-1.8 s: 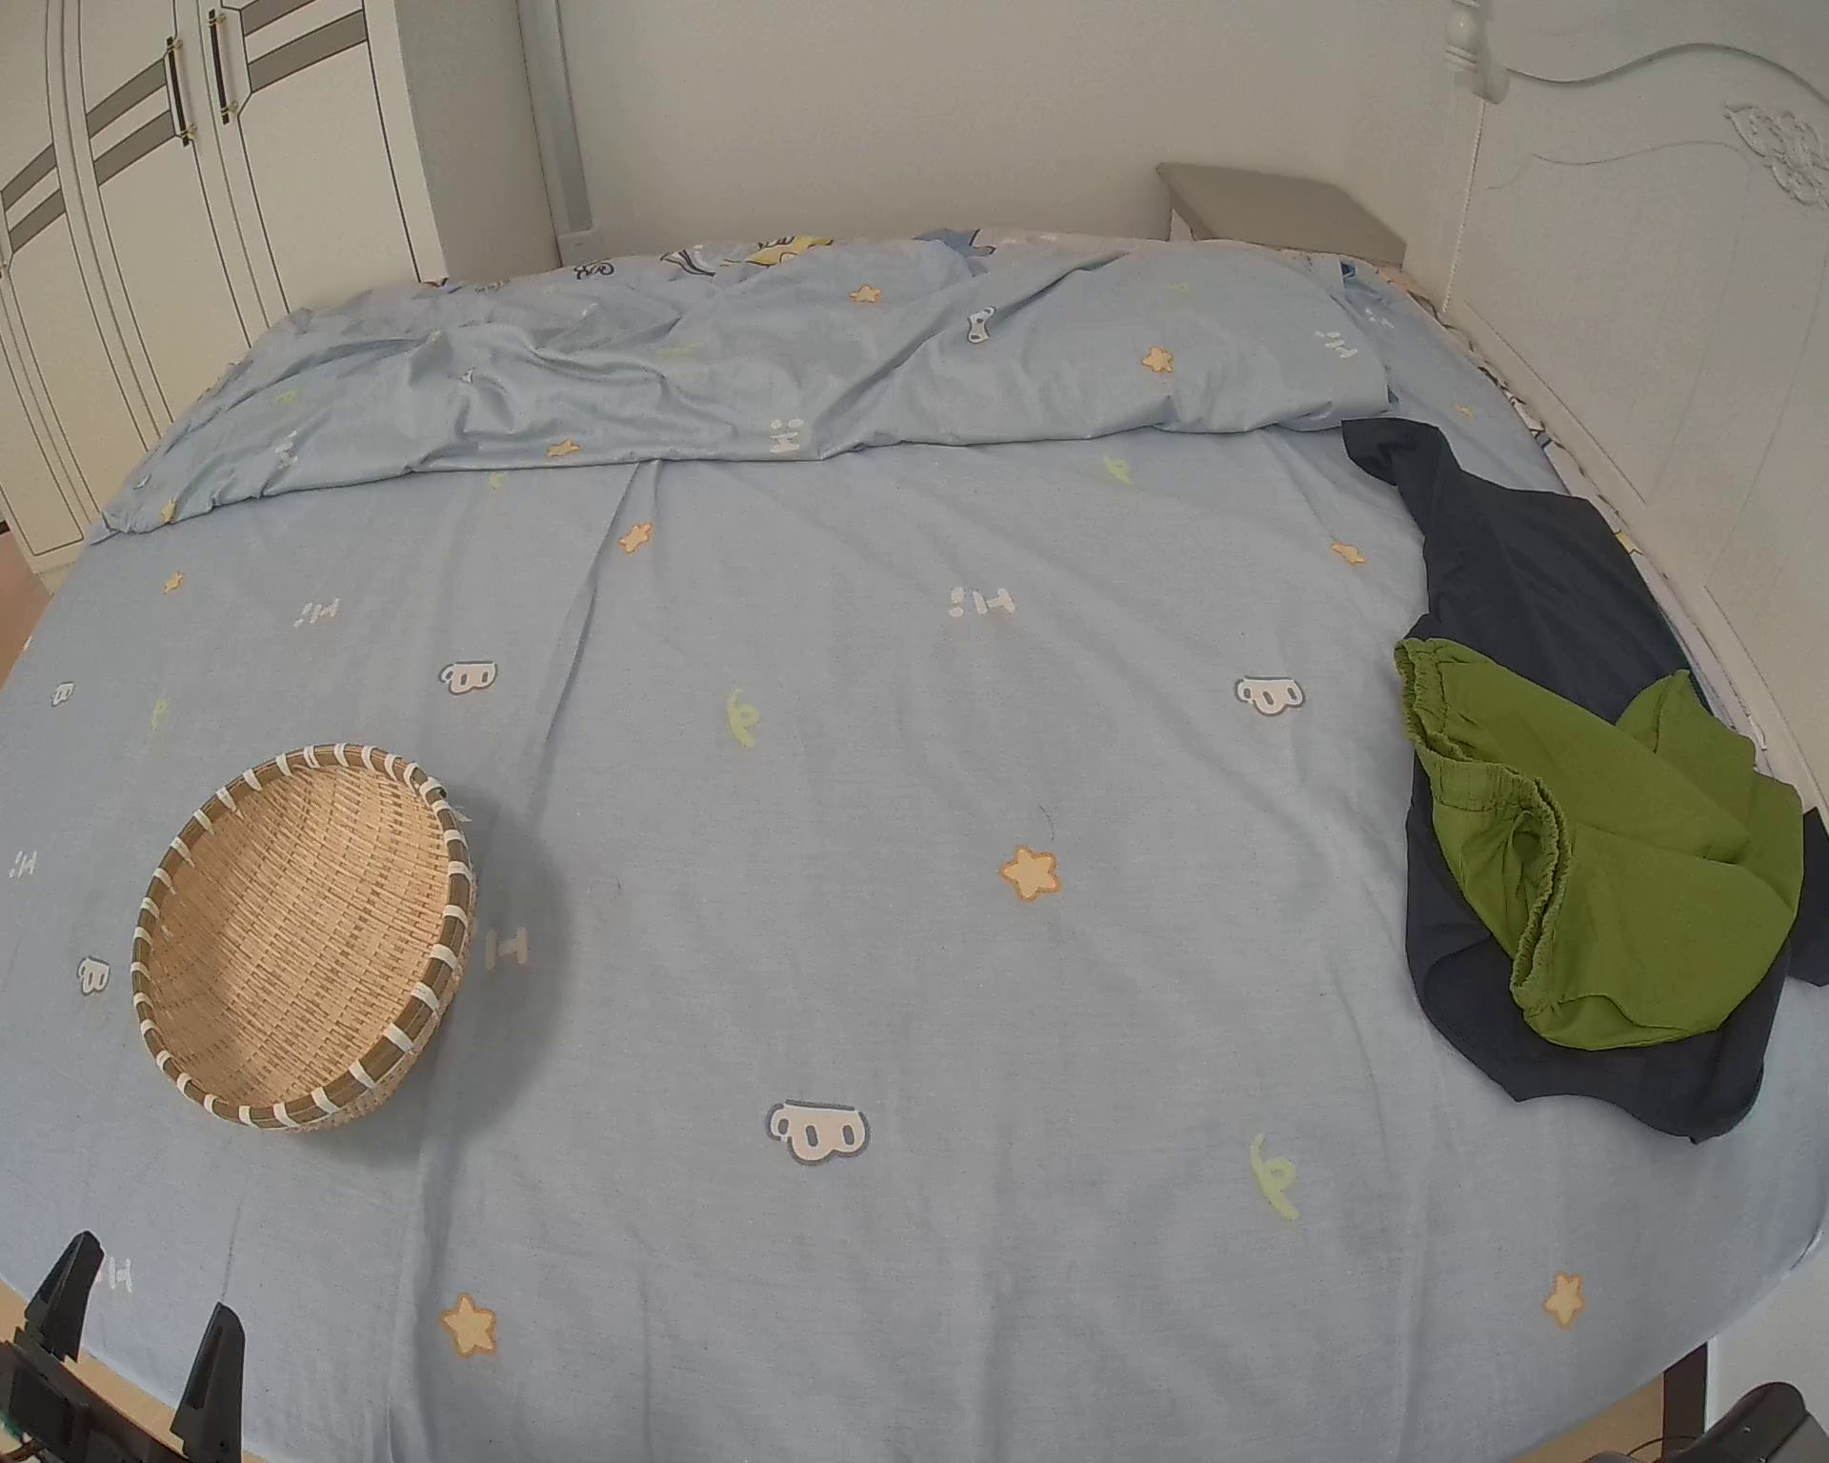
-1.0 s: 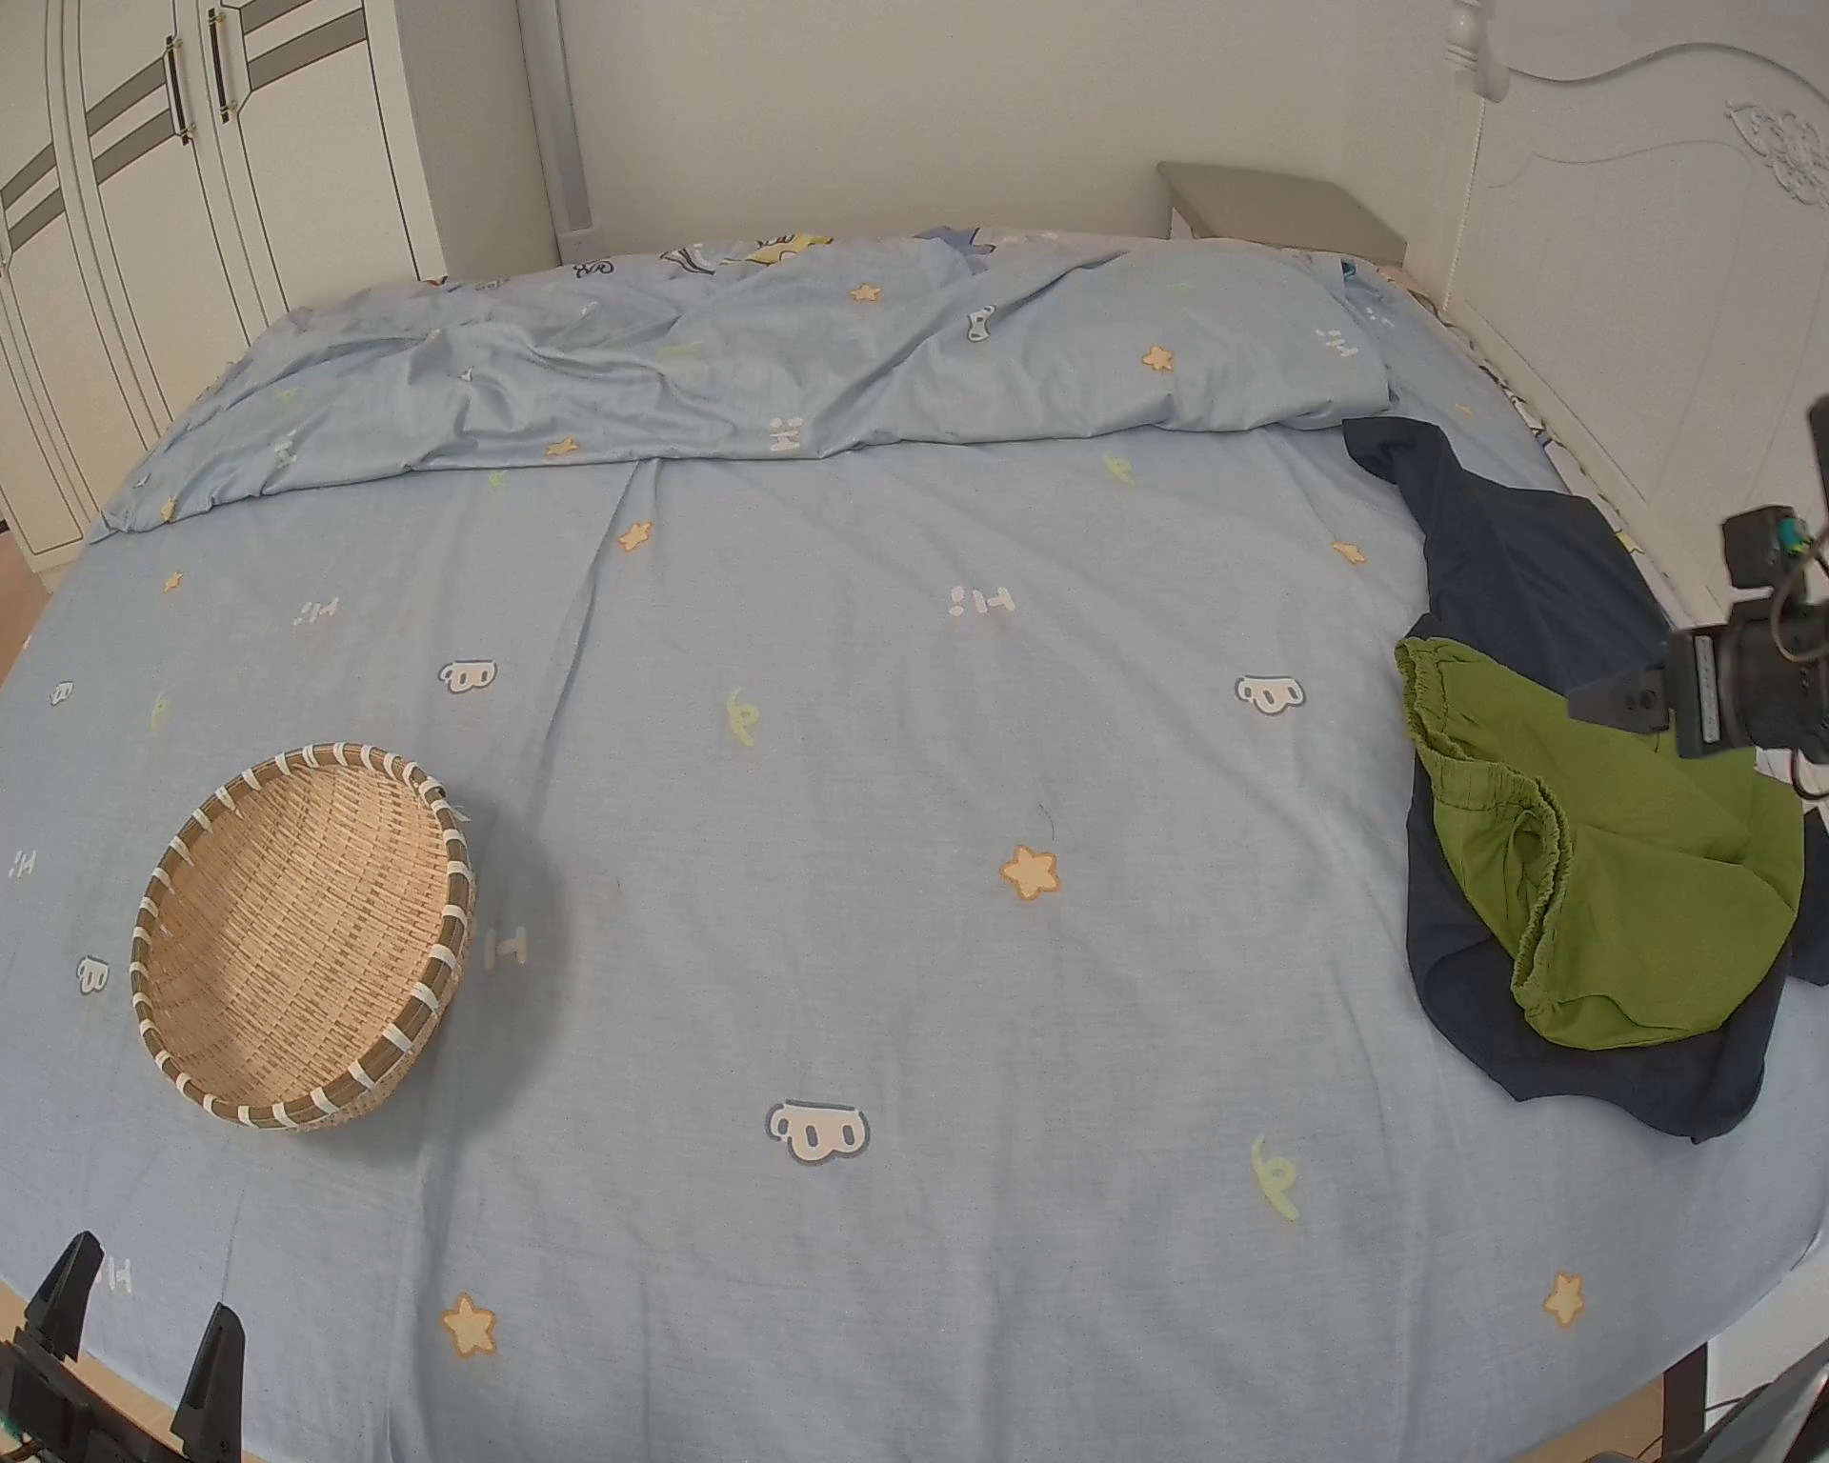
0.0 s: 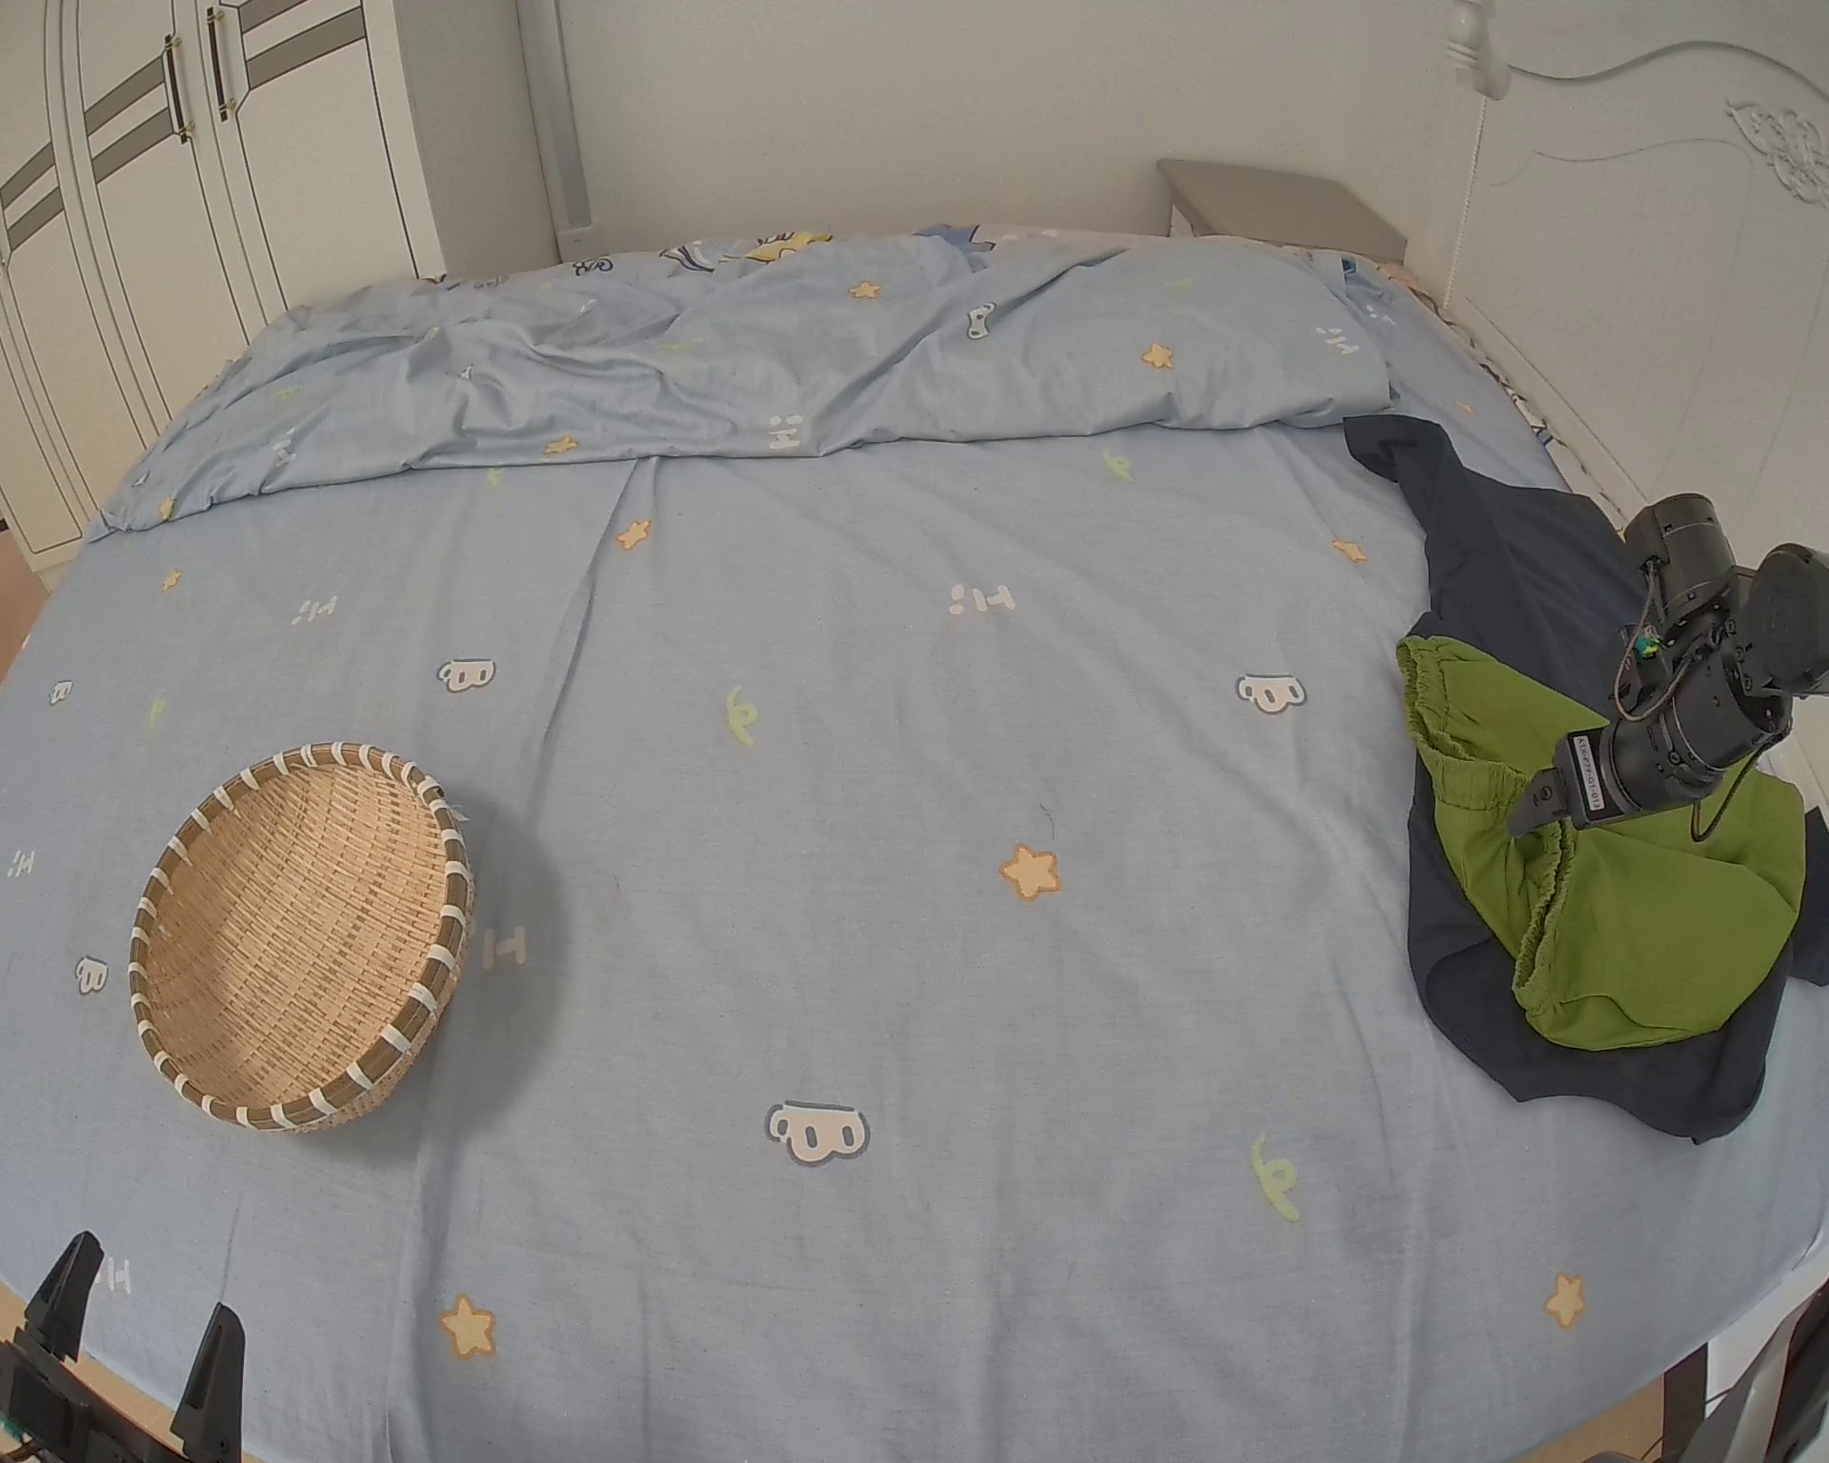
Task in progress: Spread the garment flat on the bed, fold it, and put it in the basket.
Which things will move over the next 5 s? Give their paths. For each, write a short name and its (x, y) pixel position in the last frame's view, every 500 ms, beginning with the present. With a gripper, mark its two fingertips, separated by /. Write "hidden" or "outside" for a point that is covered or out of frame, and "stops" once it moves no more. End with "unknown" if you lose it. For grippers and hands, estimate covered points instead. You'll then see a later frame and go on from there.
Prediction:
green shorts: (1612, 849) (1612, 849) (1615, 849) (1585, 847) (1460, 869) (1189, 920) (1156, 954) (1124, 989) (1092, 1023) stops
robot's left gripper: (87, 1227)/(217, 1302) (87, 1227)/(217, 1302) (87, 1227)/(217, 1302) (87, 1227)/(217, 1302) (87, 1227)/(217, 1302) (88, 1228)/(218, 1303) (89, 1228)/(219, 1304) (17, 1177)/(130, 1254) (110, 1055)/(180, 1125) (480, 1098)/(568, 1127) (630, 1237)/(732, 1266)
robot's right gripper: (1507, 830)/(1613, 804) (1505, 844)/(1597, 824) (1525, 854)/(1537, 851) (1482, 801)/(1495, 800) (1281, 789)/(1300, 788) (894, 750)/(923, 753) (783, 861)/(835, 861) (696, 937)/(914, 924) (870, 836)/(1090, 860) (1277, 726)/(1415, 797) (1394, 722)/(1501, 818)

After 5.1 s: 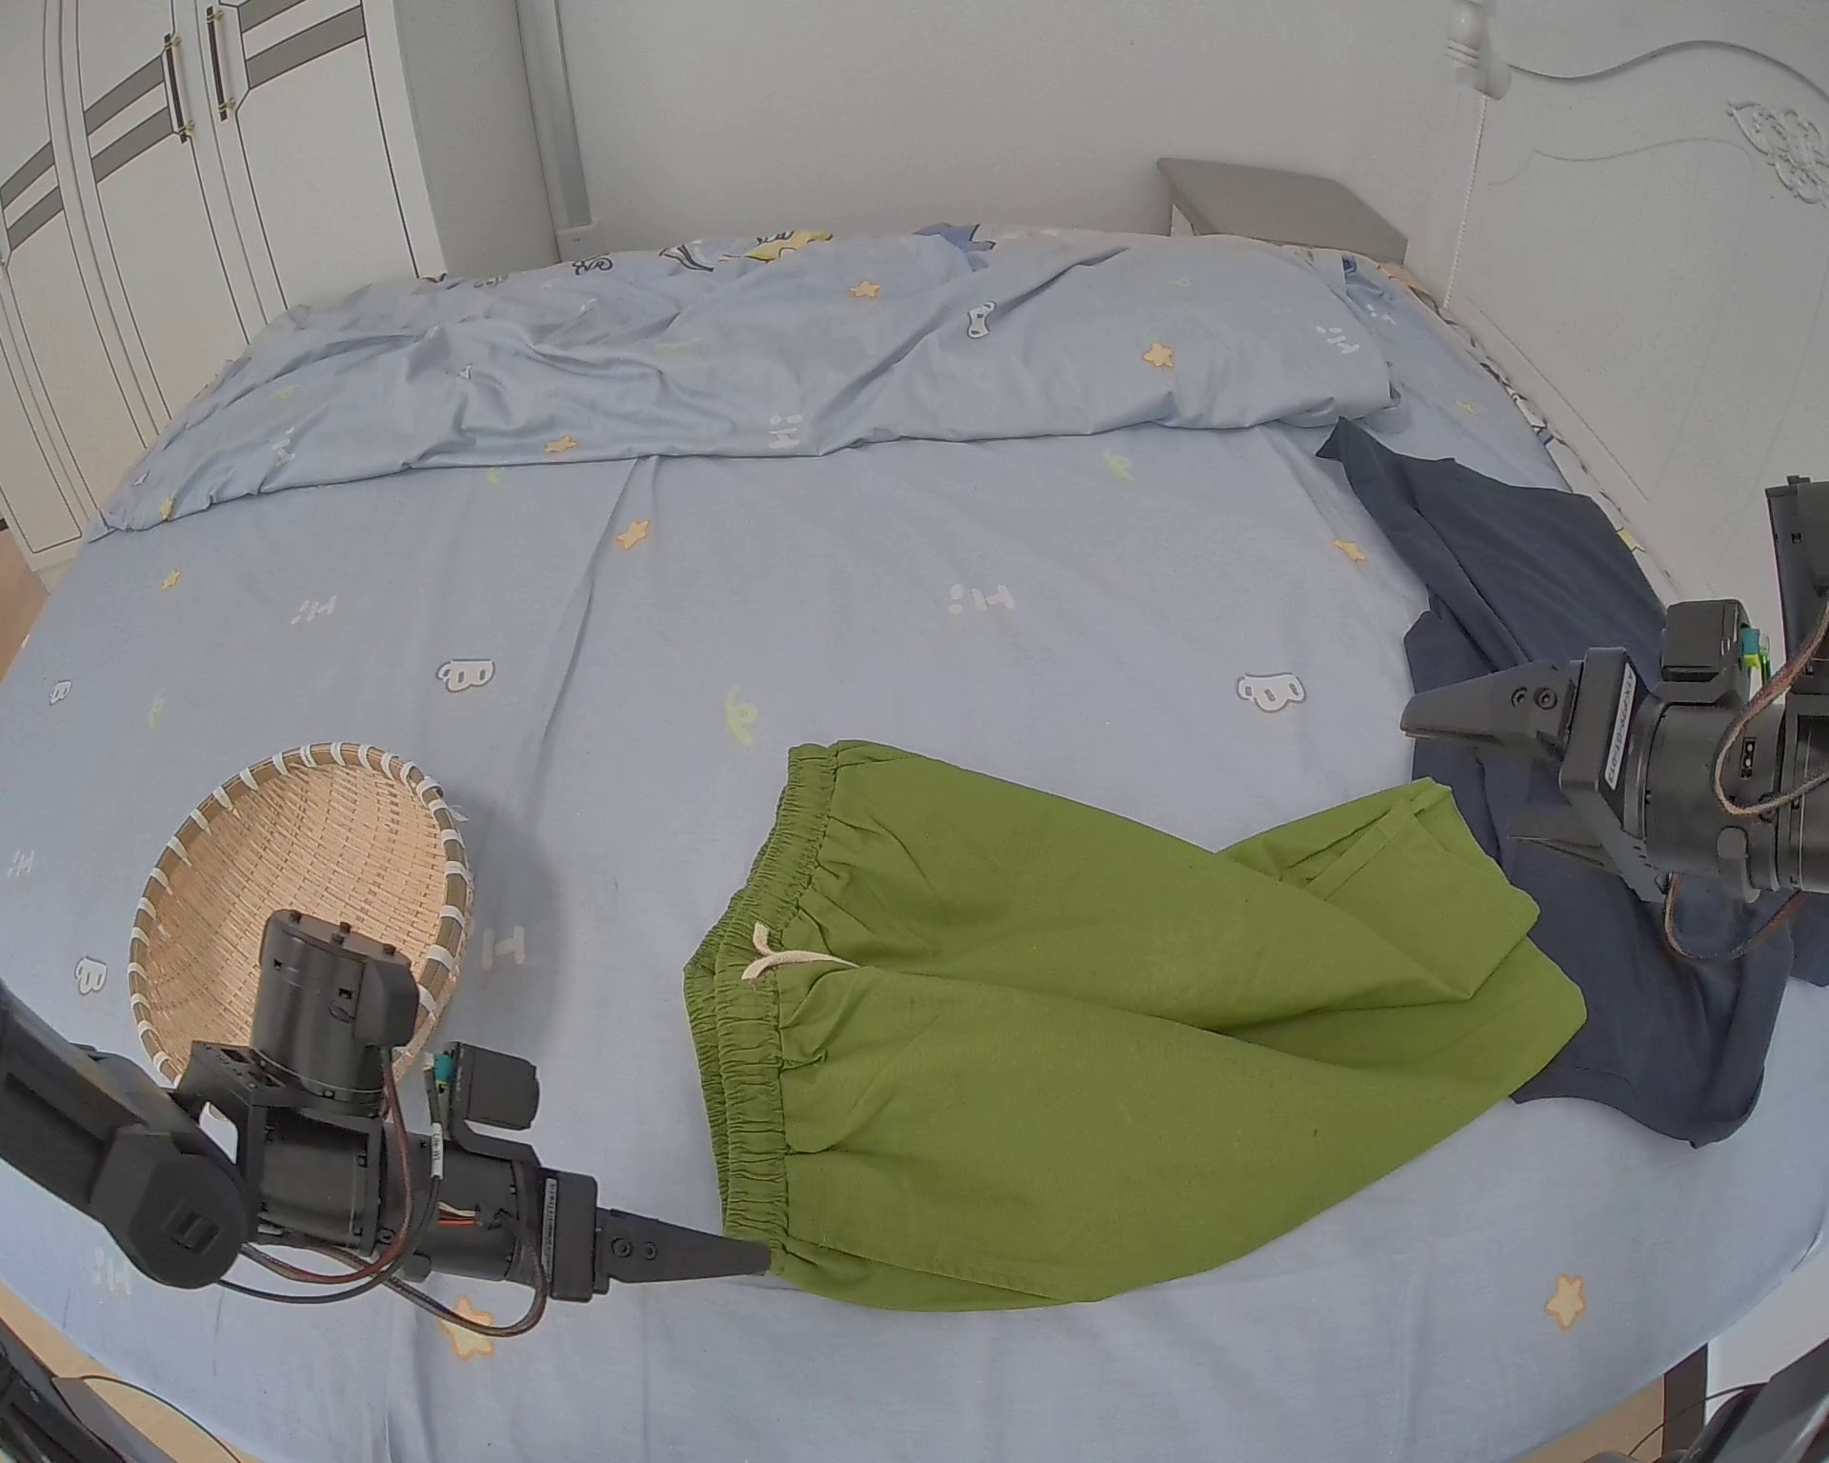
green shorts: (1092, 1023) (1092, 1023) (1092, 1023) (1083, 1021) (1048, 1022) (1020, 1025) (1017, 1026) (1020, 1028) (1025, 1030) (1046, 1046) (1013, 1036)
robot's left gripper: (649, 1221)/(751, 1247) (694, 1233)/(796, 1238) (750, 1225)/(852, 1215) (774, 1209)/(784, 1205) (602, 1146)/(607, 1138) (552, 1118)/(557, 1111) (552, 1108)/(556, 1101) (564, 1105)/(568, 1098) (566, 1106)/(570, 1099) (563, 1097)/(568, 1090) (559, 1084)/(563, 1078)
robot's right gripper: (1399, 721)/(1504, 818) (1407, 715)/(1508, 814) (1407, 720)/(1509, 818) (1409, 720)/(1511, 818) (1436, 805)/(1531, 889) (1484, 1019)/(1569, 1056) (1431, 1105)/(1518, 1114) (1410, 1104)/(1483, 1114) (1443, 1099)/(1447, 1100) (1483, 1160)/(1487, 1160) (1478, 1041)/(1482, 1042)

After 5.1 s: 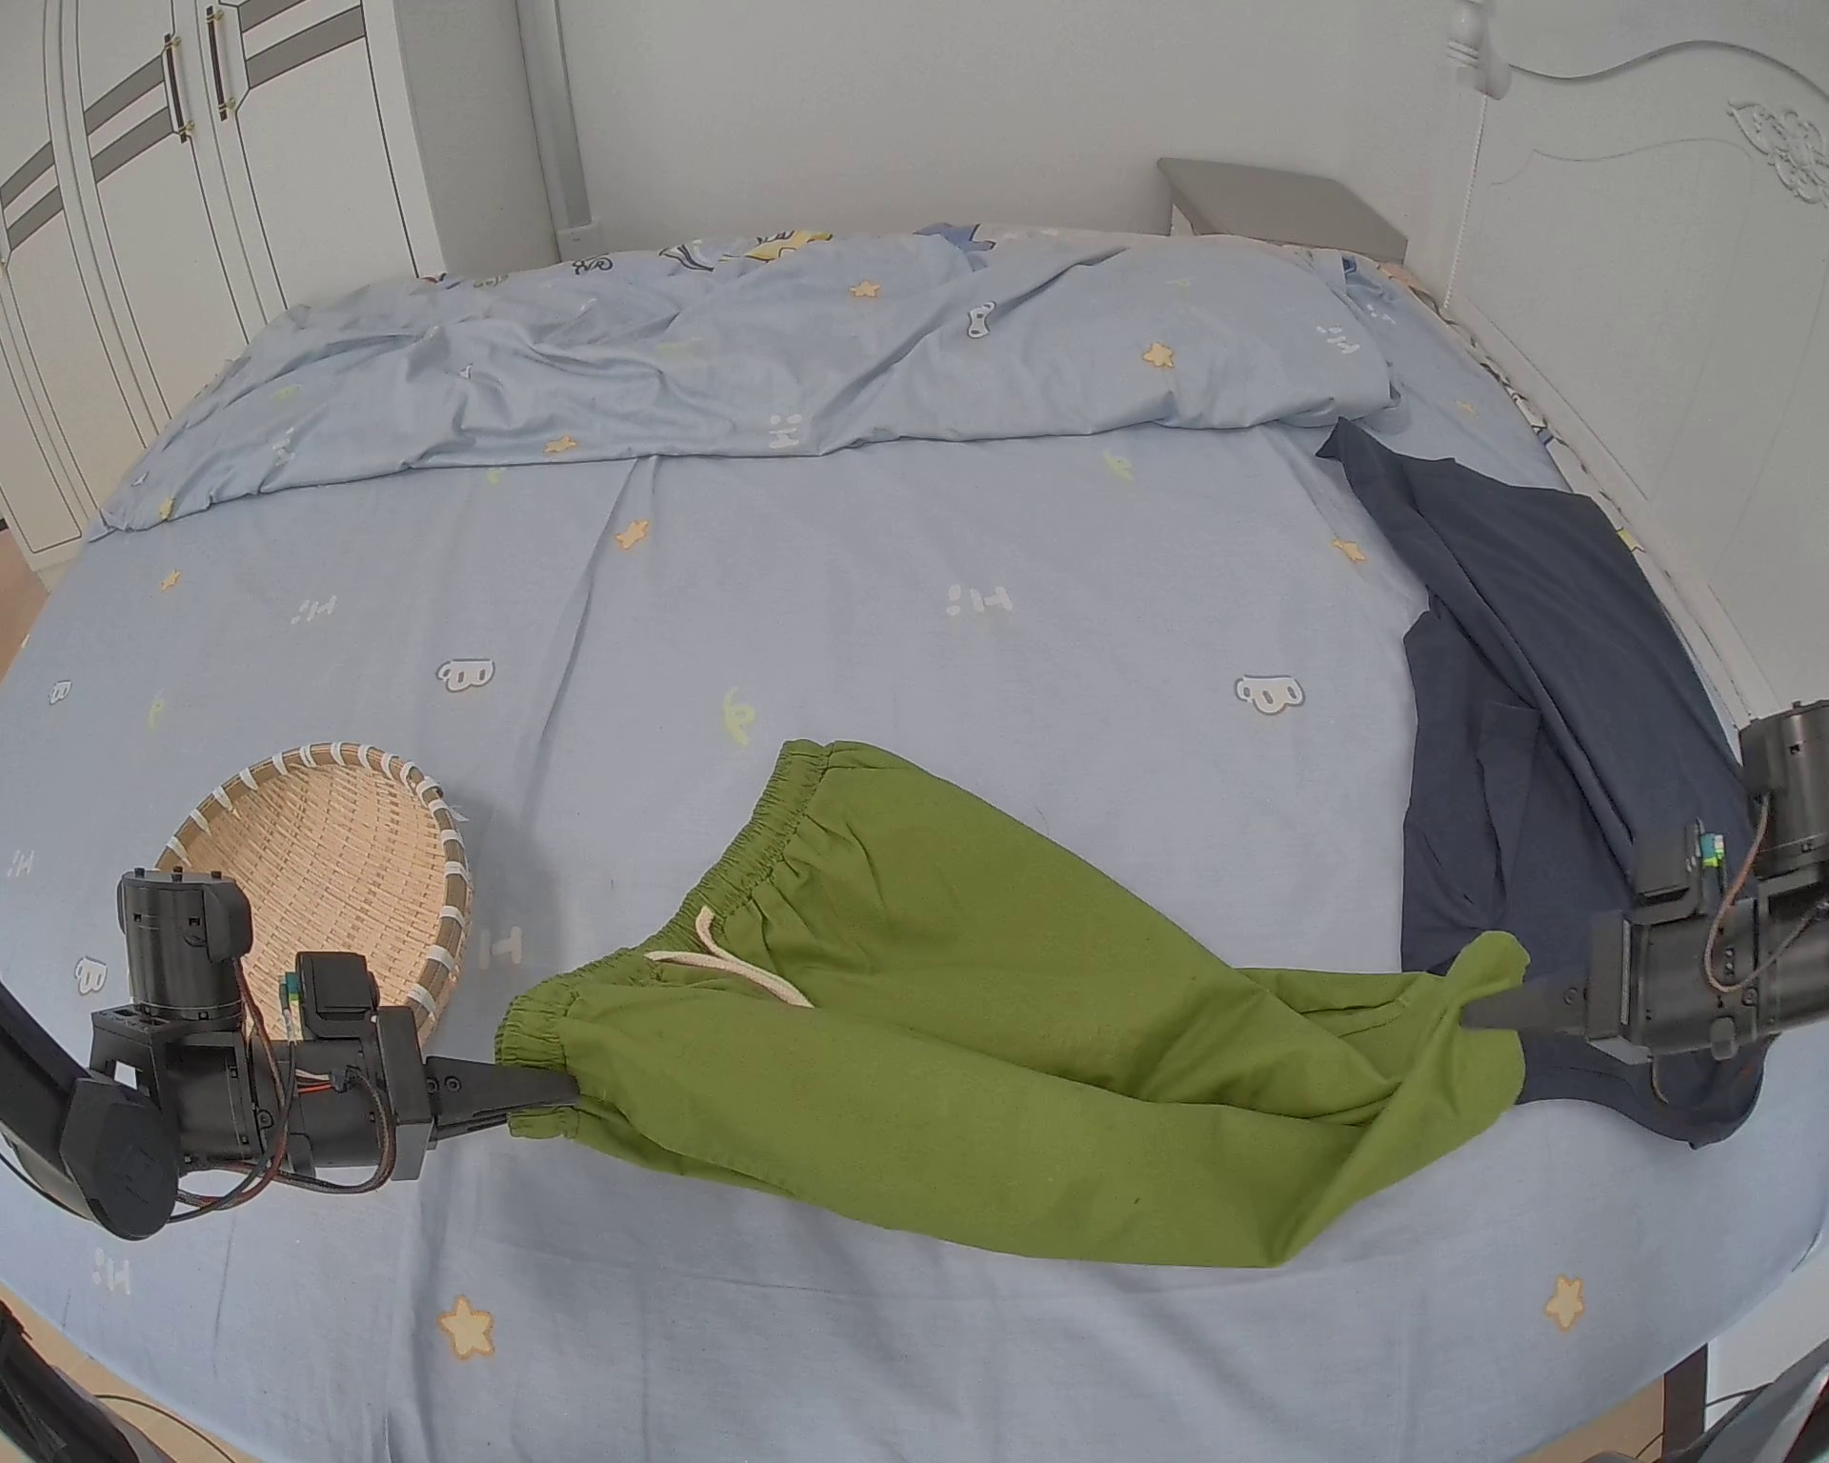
green shorts: (1006, 1034) (983, 969) (989, 949) (992, 954) (991, 953) (989, 952) (989, 952) (990, 952) (993, 957) (995, 1003) (997, 1097)
robot's left gripper: (556, 1080)/(561, 1074) (548, 1007)/(553, 1000) (571, 996)/(575, 989) (582, 1005)/(585, 998) (581, 997)/(584, 990) (580, 995)/(583, 988) (579, 995)/(583, 988) (579, 993)/(583, 986) (578, 994)/(581, 987) (559, 1061)/(563, 1051) (533, 1201)/(538, 1194)
robot's right gripper: (1456, 1018)/(1460, 1019) (1399, 924)/(1403, 926) (1403, 912)/(1407, 915) (1409, 850)/(1466, 904) (1481, 930)/(1520, 981) (1438, 998)/(1472, 1039) (1421, 982)/(1450, 1028) (1409, 987)/(1426, 1028) (1439, 1000)/(1441, 1006) (1453, 1087)/(1456, 1095) (1466, 1268)/(1471, 1272)

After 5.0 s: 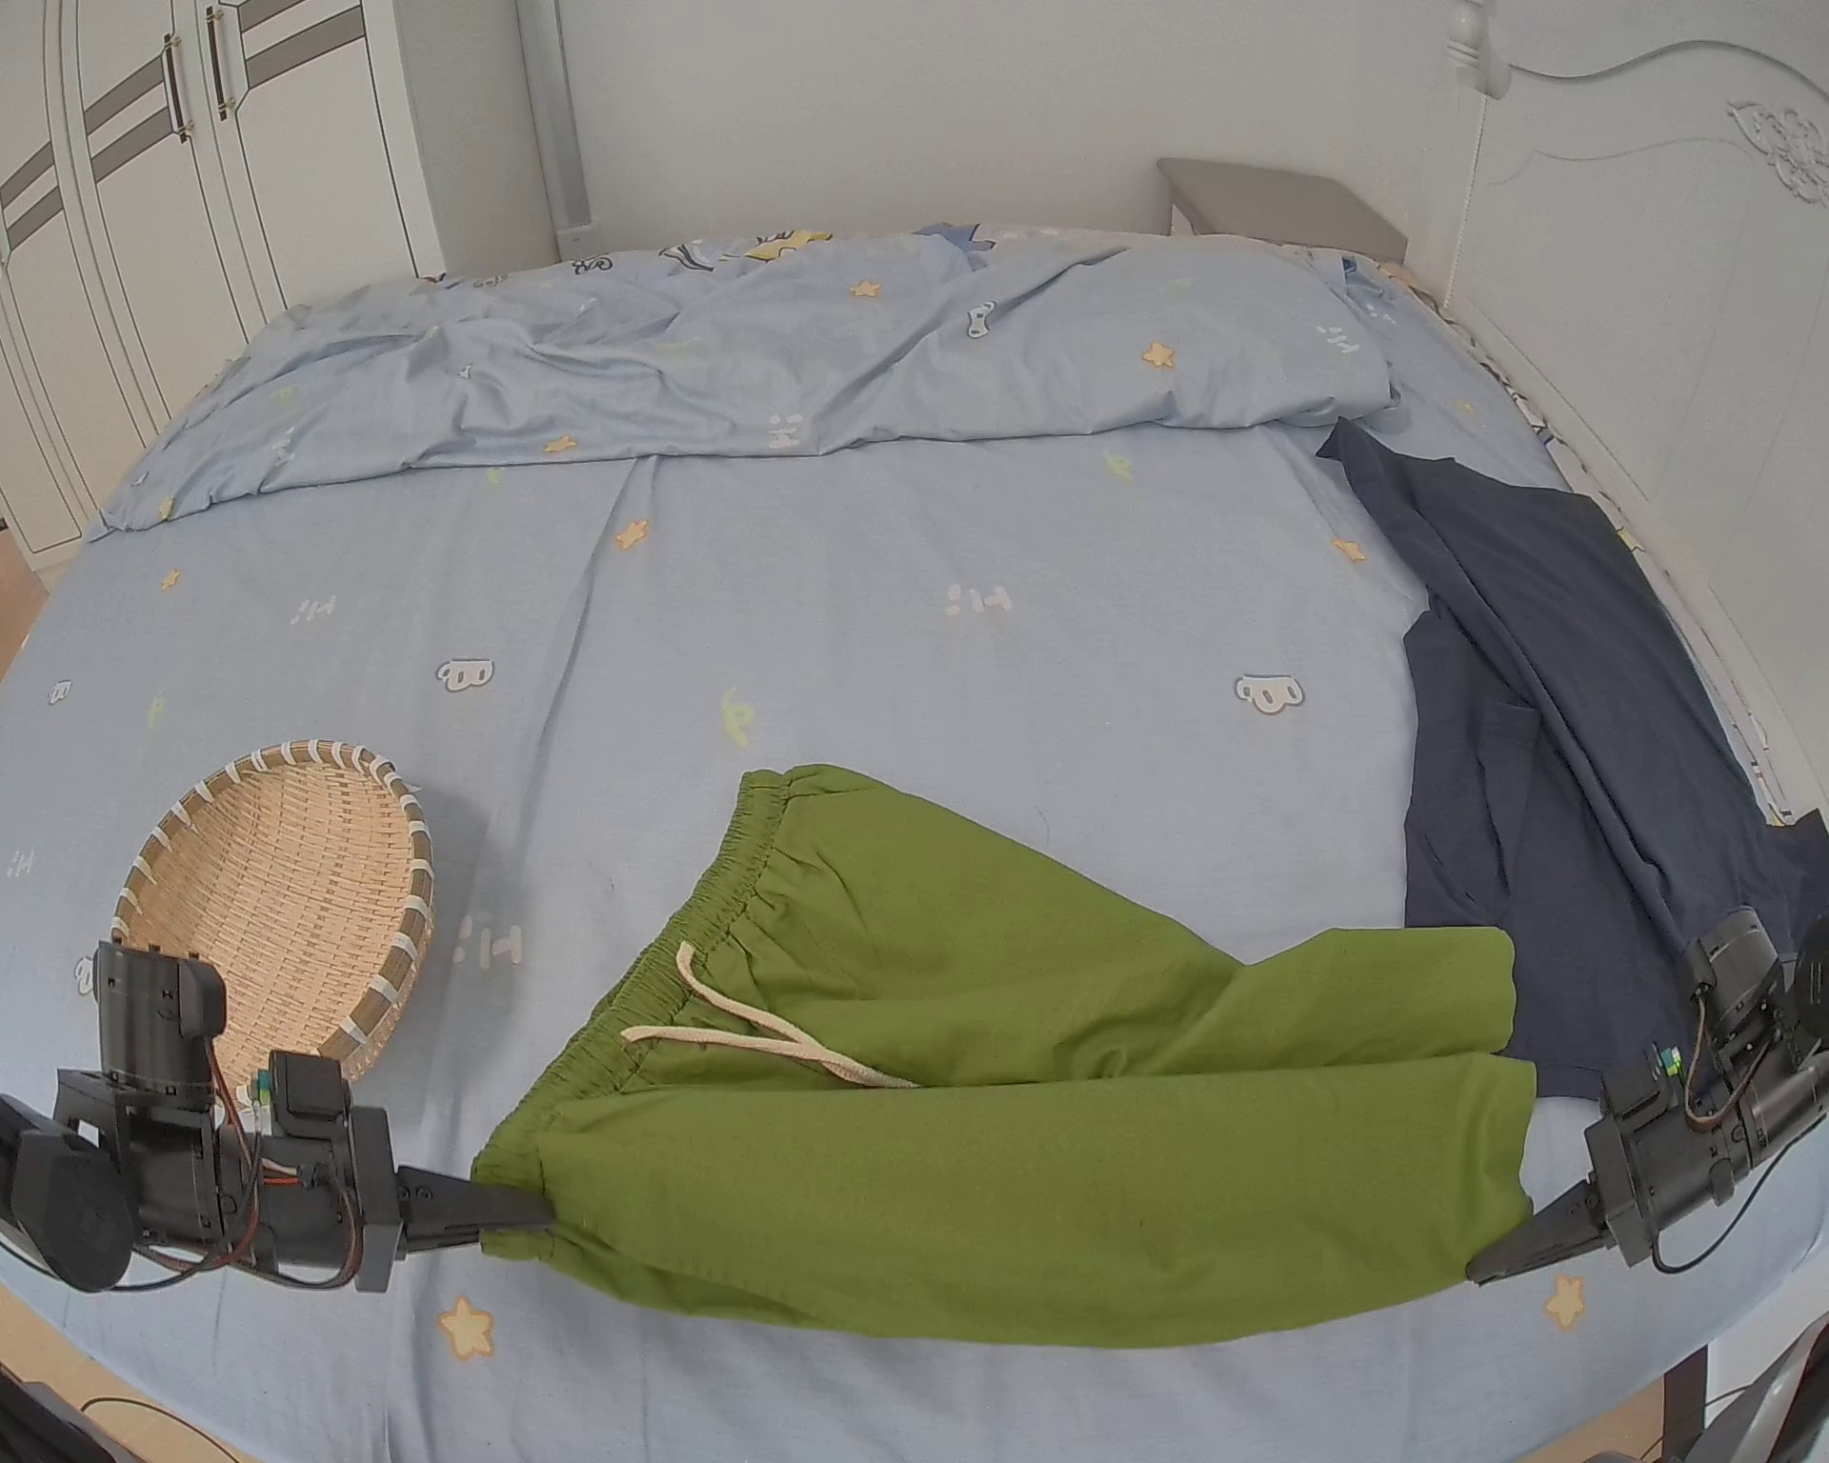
green shorts: (997, 1097) (1006, 1177) (1006, 1214) (1006, 1220) (1006, 1220) (1006, 1220) (1006, 1220) (1006, 1220) (1006, 1220) (1006, 1220) (994, 1203)
robot's left gripper: (533, 1201)/(538, 1194) (539, 1337)/(545, 1332) (534, 1393)/(542, 1392) (540, 1402)/(549, 1402) (509, 1400)/(590, 1391) (470, 1298)/(553, 1273) (495, 892)/(592, 826) (611, 828)/(707, 765) (655, 876)/(750, 819) (708, 875)/(719, 868) (641, 860)/(653, 853)
robot's right gripper: (1466, 1268)/(1471, 1272) (1477, 1359)/(1483, 1361) (1478, 1407)/(1486, 1407) (1470, 1421)/(1478, 1419) (1434, 1427)/(1506, 1414) (1475, 1345)/(1544, 1321) (1562, 947)/(1621, 927) (1514, 858)/(1578, 846) (1490, 881)/(1556, 868) (1486, 885)/(1553, 872) (1462, 909)/(1532, 894)

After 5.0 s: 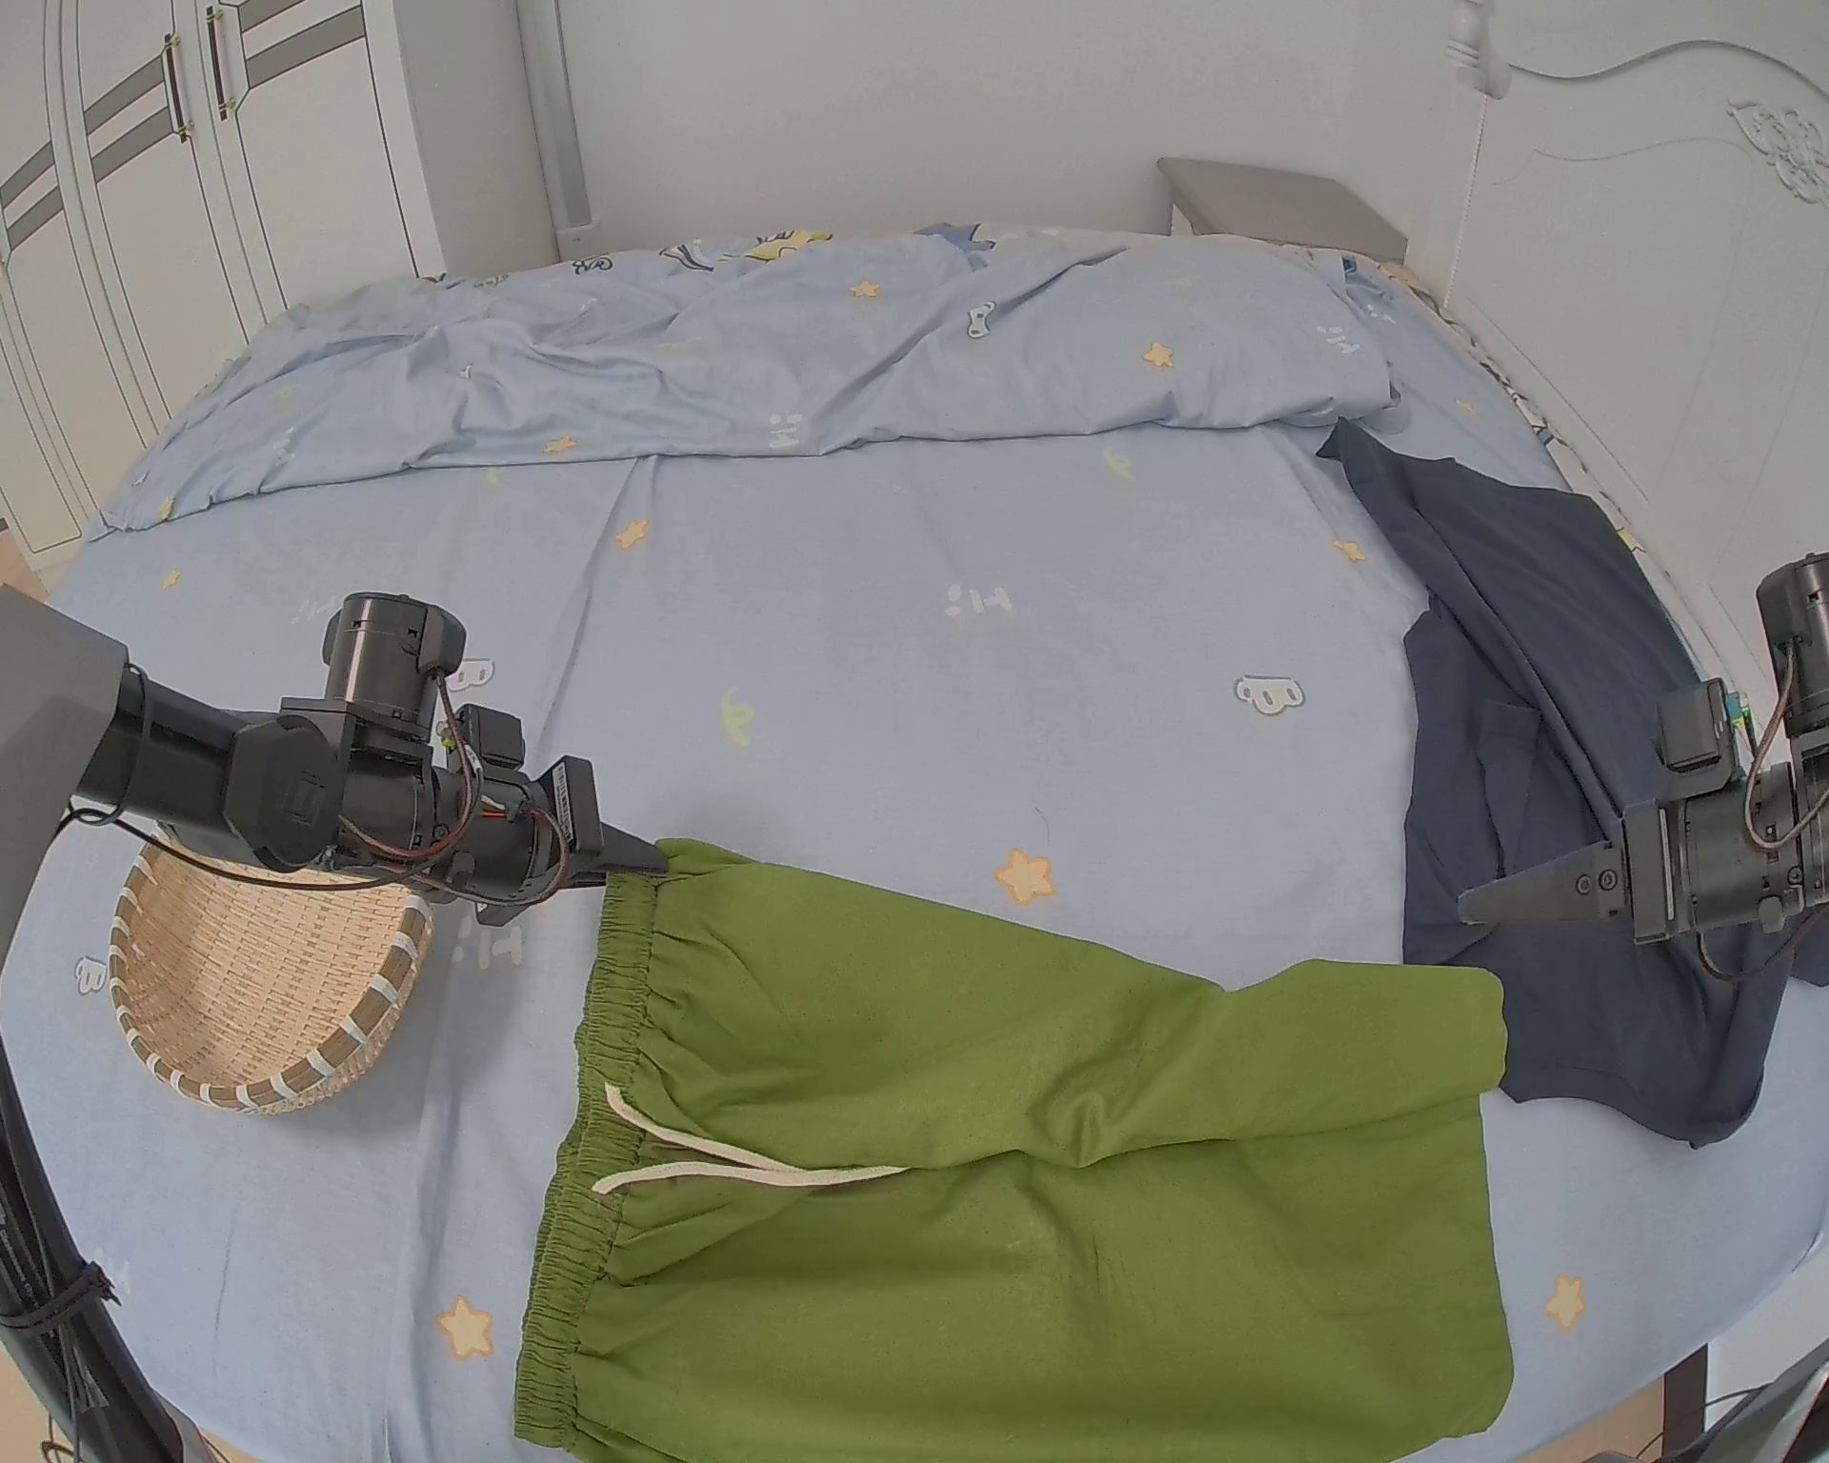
green shorts: (994, 1203) (992, 1206) (995, 1213) (998, 1222) (1000, 1235) (1002, 1245) (1003, 1249) (1003, 1249) (1003, 1249) (1003, 1248) (1004, 1231)
robot's left gripper: (641, 860)/(653, 853) (637, 863)/(648, 856) (641, 861)/(652, 853) (669, 894)/(681, 888) (684, 921)/(696, 916) (680, 962)/(692, 959) (679, 967)/(692, 963) (678, 961)/(690, 957) (676, 958)/(688, 955) stops
robot's right gripper: (1462, 909)/(1532, 894) (1355, 873)/(1439, 863) (1252, 982)/(1341, 966) (1307, 1085)/(1389, 1052) (1316, 1242)/(1395, 1185) (1326, 1333)/(1404, 1275) (1371, 1141)/(1446, 1104) (1357, 1110)/(1434, 1083) (1340, 1144)/(1417, 1116) (1369, 1124)/(1377, 1121) (1382, 1090)/(1387, 1088)

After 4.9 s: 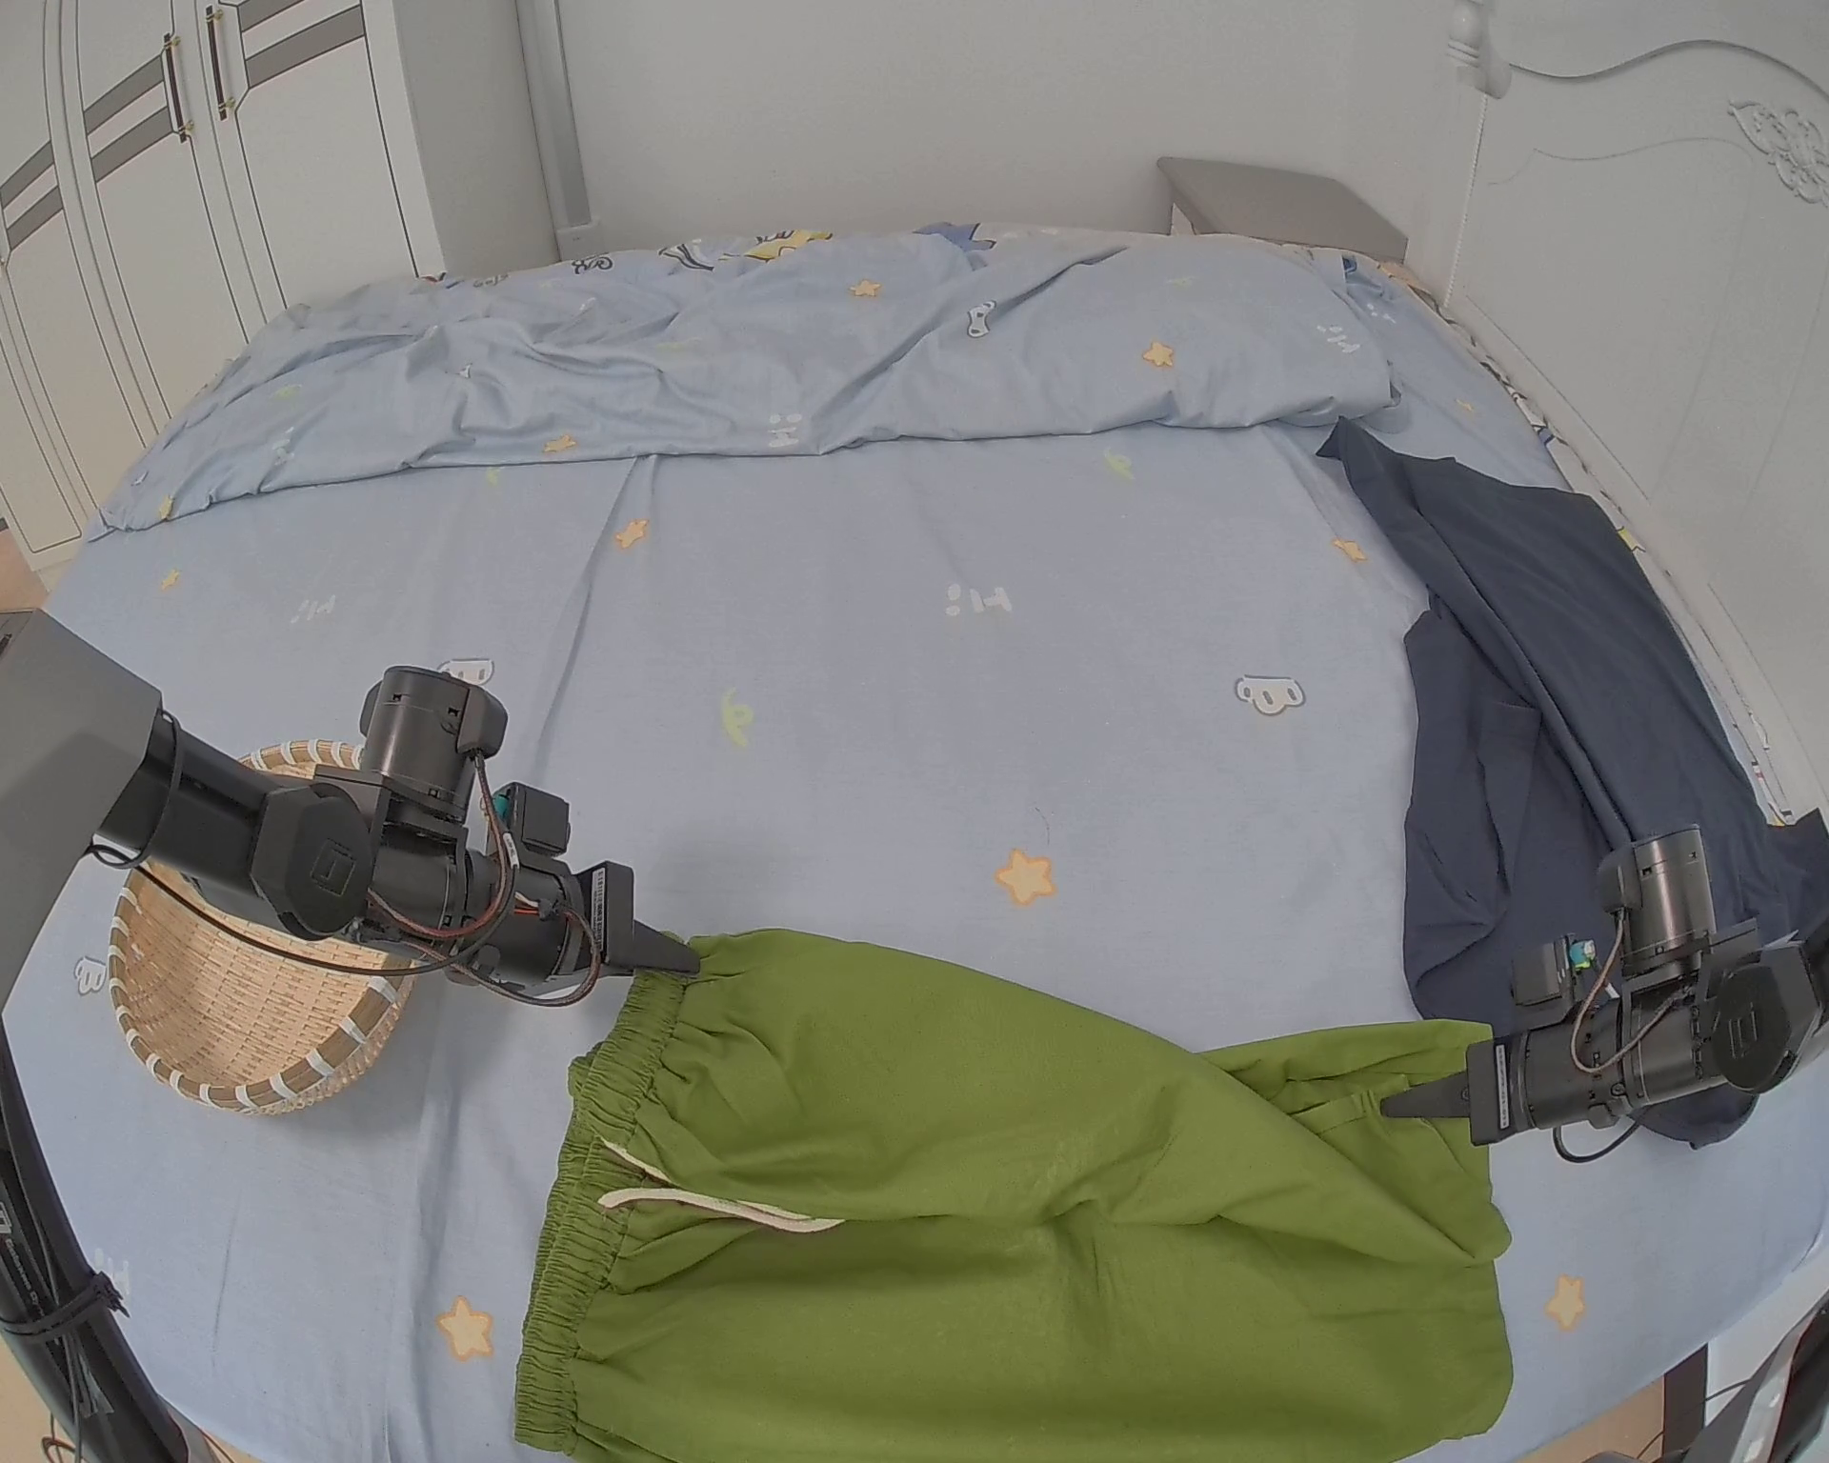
green shorts: (1003, 1246) (1010, 1173) (1016, 1101) (1014, 1045) (1008, 1047) (1006, 1065) stops
robot's left gripper: (673, 956)/(685, 952) (609, 881)/(621, 877) (569, 792)/(581, 787) (541, 734)/(552, 728) (540, 730)/(550, 724) (530, 742)/(559, 726) (515, 765)/(603, 714) (482, 1024)/(578, 975) (456, 1320)/(545, 1297) (508, 1311)/(597, 1286) (548, 1333)/(557, 1331)
robot's right gripper: (1376, 1108)/(1382, 1106) (1412, 891)/(1418, 891) (1398, 669)/(1404, 671) (1342, 582)/(1347, 584) (1299, 596)/(1305, 597) (1268, 611)/(1294, 616) (1238, 616)/(1328, 642) (1321, 746)/(1411, 782) (1370, 937)/(1459, 958) stops

